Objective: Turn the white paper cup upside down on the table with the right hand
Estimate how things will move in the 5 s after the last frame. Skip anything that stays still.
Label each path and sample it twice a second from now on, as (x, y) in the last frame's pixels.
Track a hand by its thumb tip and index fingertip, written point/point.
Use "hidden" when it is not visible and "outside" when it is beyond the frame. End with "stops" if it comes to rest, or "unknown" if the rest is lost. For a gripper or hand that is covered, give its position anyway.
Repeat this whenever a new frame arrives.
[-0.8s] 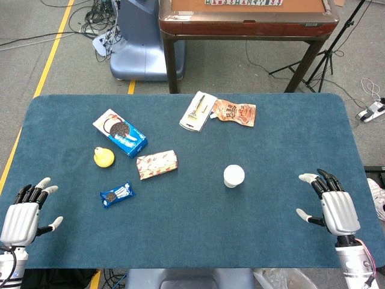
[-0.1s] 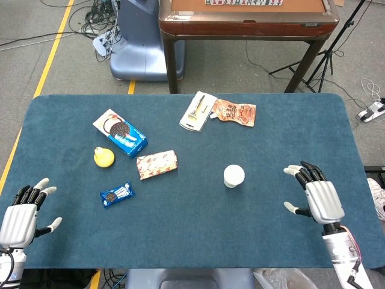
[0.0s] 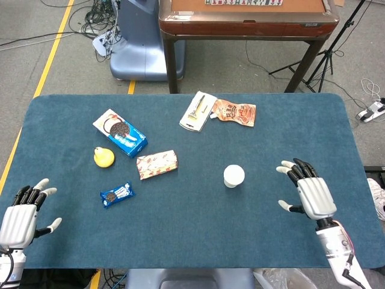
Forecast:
white paper cup: (234, 176) (234, 176) (234, 176) (234, 176) (232, 177) (237, 171) (236, 168) (229, 164) (229, 159) stops
left robot hand: (60, 219)/(56, 190) (59, 221)/(55, 194) (60, 222)/(56, 197) (59, 222)/(55, 197) (57, 222)/(54, 197) (57, 222)/(53, 197) (55, 224)/(51, 199) stops
right robot hand: (279, 201)/(277, 169) (251, 191)/(243, 161) (237, 188)/(226, 159) (236, 189)/(225, 160) (237, 187)/(227, 165) (240, 181)/(230, 160) (238, 181)/(222, 161) (235, 182)/(217, 152) (244, 169)/(234, 143) (240, 167)/(231, 145) (237, 165)/(230, 147)

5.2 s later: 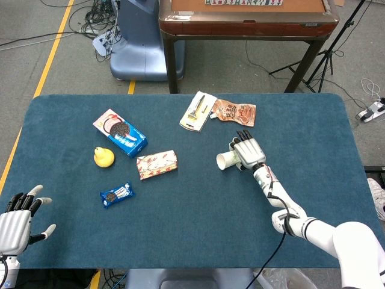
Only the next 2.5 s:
right robot hand: (237, 165)/(230, 148) (242, 160)/(229, 144) (239, 157)/(224, 146) (241, 150)/(213, 143) (247, 158)/(224, 134) (275, 174)/(263, 147)

